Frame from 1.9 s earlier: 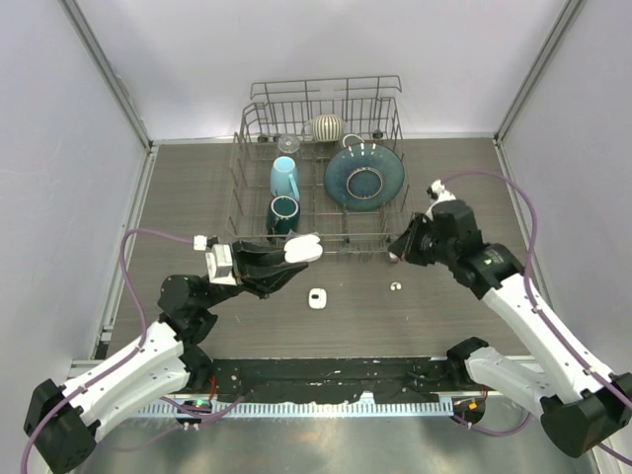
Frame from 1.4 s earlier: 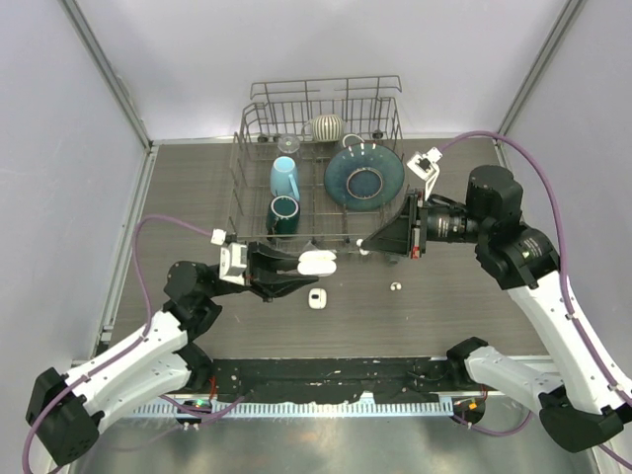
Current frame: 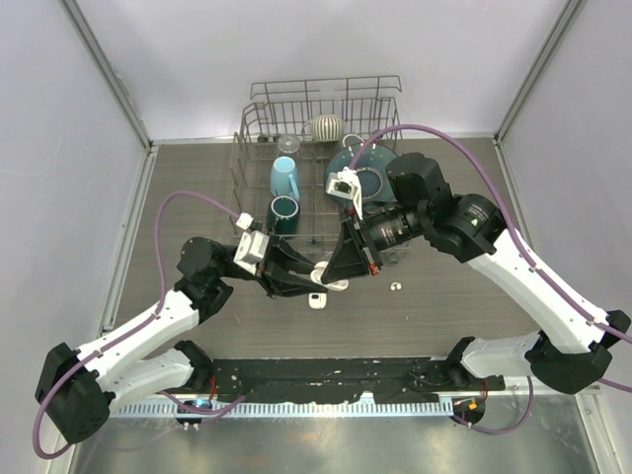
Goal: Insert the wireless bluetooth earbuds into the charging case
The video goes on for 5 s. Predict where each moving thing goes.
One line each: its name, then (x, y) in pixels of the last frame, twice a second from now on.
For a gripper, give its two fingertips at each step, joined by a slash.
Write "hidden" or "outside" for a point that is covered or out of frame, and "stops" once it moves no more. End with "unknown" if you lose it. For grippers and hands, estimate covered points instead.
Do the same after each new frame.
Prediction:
white open charging case: (330, 276) (331, 282) (331, 280) (329, 269) (328, 264) (323, 259) (316, 253) (315, 254) stops
white earbud: (323, 281) (324, 283) (323, 283) hidden hidden (316, 264) (310, 258) (308, 259) stops
robot's left gripper: (329, 278)/(327, 288) (329, 283)/(327, 293) (330, 282)/(328, 292) (332, 274)/(330, 283) (331, 270)/(329, 280) (323, 261)/(323, 271) (315, 255)/(317, 265) (313, 257)/(315, 266) stops
robot's right gripper: (323, 278)/(323, 278) (323, 279)/(323, 279) (322, 279)/(322, 277) (321, 279)/(324, 265) (323, 276)/(331, 254) (336, 257)/(348, 232) (366, 229)/(388, 218) (397, 231)/(420, 232) (405, 255)/(431, 263) (404, 272)/(426, 280) (401, 276)/(414, 282)

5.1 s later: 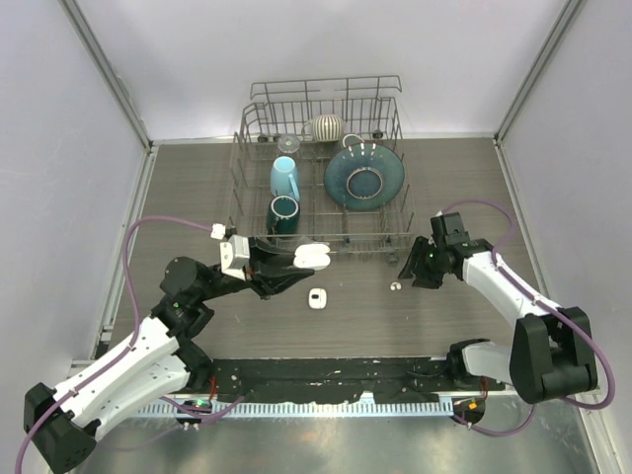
white earbud: (396, 286) (396, 286) (396, 286) (394, 286) (391, 282) (390, 280) (390, 280) (390, 280) (386, 283) (384, 287) (381, 286)
robot's right gripper: (401, 277)/(413, 283) (397, 276)/(407, 282) (394, 280)/(403, 285) (393, 280)/(401, 285) (402, 283)/(402, 283) (405, 284)/(410, 287) (396, 271)/(408, 279) (391, 271)/(399, 277) (390, 281)/(393, 283) (388, 284)/(388, 284) (391, 294)/(391, 294)

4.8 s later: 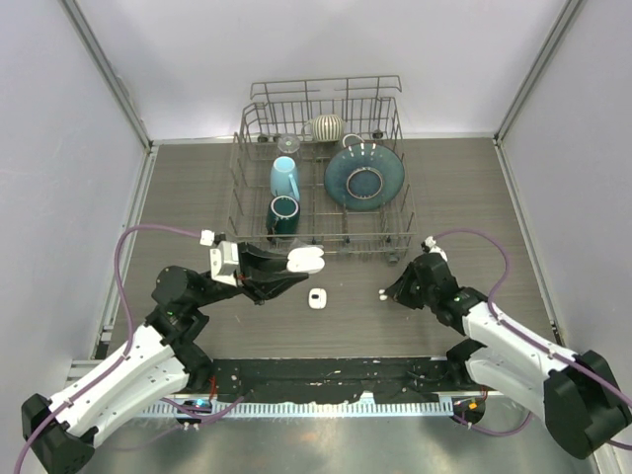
white open charging case: (305, 260) (303, 253) (302, 246) (302, 241) (306, 243) (308, 245) (307, 245) (296, 242) (289, 241) stops
white earbud: (298, 265) (297, 258) (296, 252) (297, 247) (301, 249) (303, 251) (302, 252) (291, 249) (284, 248) stops
white earbud: (382, 294) (379, 267) (362, 244) (331, 248) (326, 244) (323, 244) (339, 260) (393, 305) (409, 323) (410, 327) (400, 324)
robot's left gripper: (305, 262)/(307, 272) (305, 259)/(307, 267) (301, 248)/(305, 257) (300, 243)/(305, 251) (303, 245)/(307, 253) (306, 248)/(310, 256) (306, 247)/(311, 255) (294, 243)/(299, 251) (287, 244)/(293, 252) stops
robot's right gripper: (388, 293)/(388, 293) (388, 270)/(388, 270) (369, 240)/(369, 240) (337, 245)/(337, 245) (332, 241)/(332, 241) (328, 243)/(328, 243) (332, 241)/(332, 241) (402, 296)/(402, 296) (416, 322)/(416, 322) (415, 323)/(416, 323) (406, 321)/(412, 322)

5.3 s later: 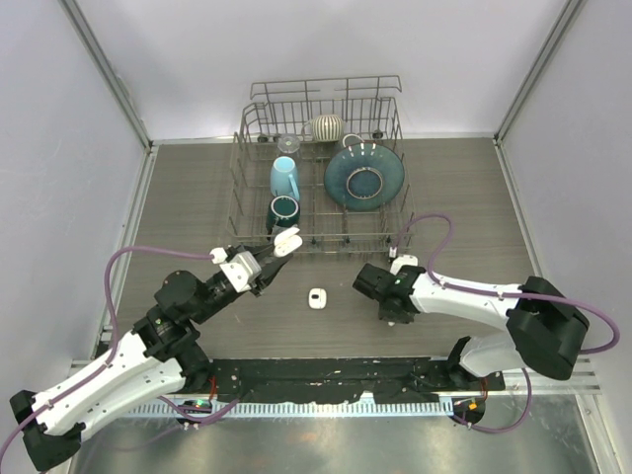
white earbud: (390, 322) (361, 316) (362, 315) (356, 315) (347, 316) (349, 315) (349, 316) (359, 316) (371, 315) hidden hidden
robot's right gripper: (391, 317)/(397, 318) (367, 310)/(367, 310) (368, 313)/(373, 315) (359, 313)/(364, 315) (345, 308)/(351, 310) (345, 301)/(361, 301) (345, 313)/(359, 312) (350, 311)/(355, 311) (376, 311)/(380, 313) (390, 299)/(393, 303) (384, 293)/(391, 305)

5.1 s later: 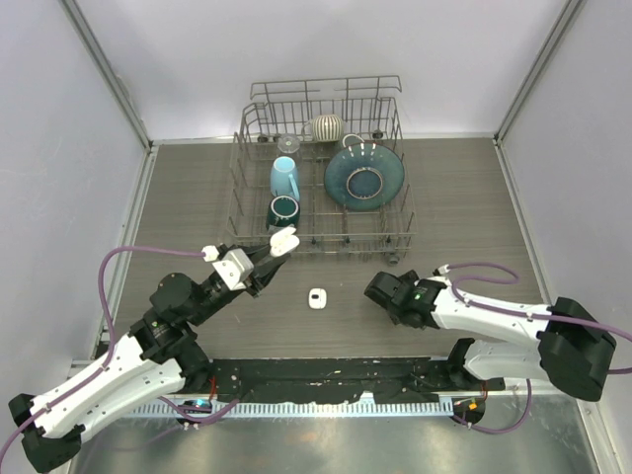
robot's right gripper: (383, 291)/(391, 306) (378, 280)/(393, 284) (373, 298)/(387, 296) (370, 303)/(382, 302) (373, 310)/(384, 309) (375, 305)/(384, 303) (362, 294)/(372, 292) (370, 294)/(380, 292) (369, 296)/(378, 294) (372, 297)/(381, 294) (377, 295)/(383, 293)

